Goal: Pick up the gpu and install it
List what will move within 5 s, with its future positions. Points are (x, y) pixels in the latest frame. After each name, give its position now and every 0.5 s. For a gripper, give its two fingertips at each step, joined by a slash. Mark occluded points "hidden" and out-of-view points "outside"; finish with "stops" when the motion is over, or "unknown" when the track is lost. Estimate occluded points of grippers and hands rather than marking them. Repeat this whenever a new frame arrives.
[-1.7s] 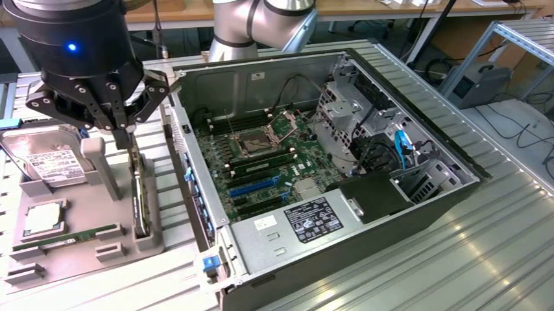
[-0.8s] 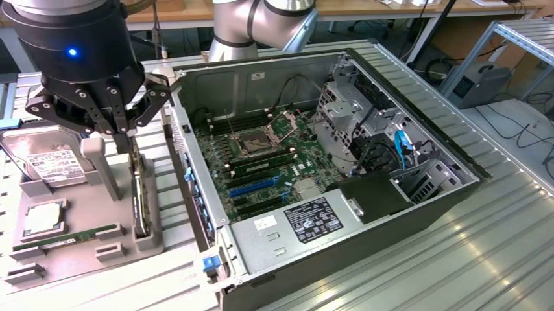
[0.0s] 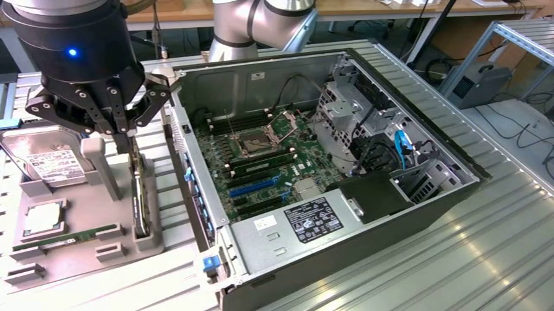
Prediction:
gripper: (127, 147)/(126, 147) (127, 147)/(126, 147) (140, 145)/(113, 149) (146, 144)/(106, 151) (145, 147)/(105, 154) (144, 150)/(105, 157) (144, 151)/(105, 158) (144, 153)/(106, 160) stops

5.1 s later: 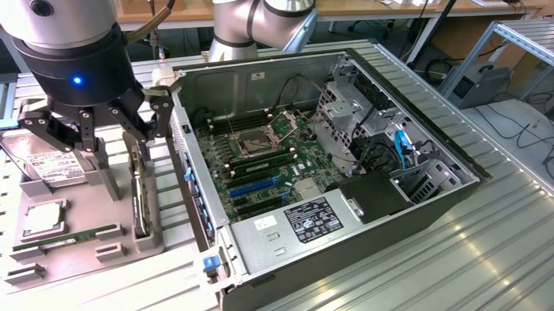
gripper: (145, 156)/(108, 163) (146, 157)/(108, 164) (146, 158)/(108, 165) (146, 159)/(109, 166) (147, 160)/(109, 167) (149, 169)/(114, 176) (152, 177)/(117, 184) stops

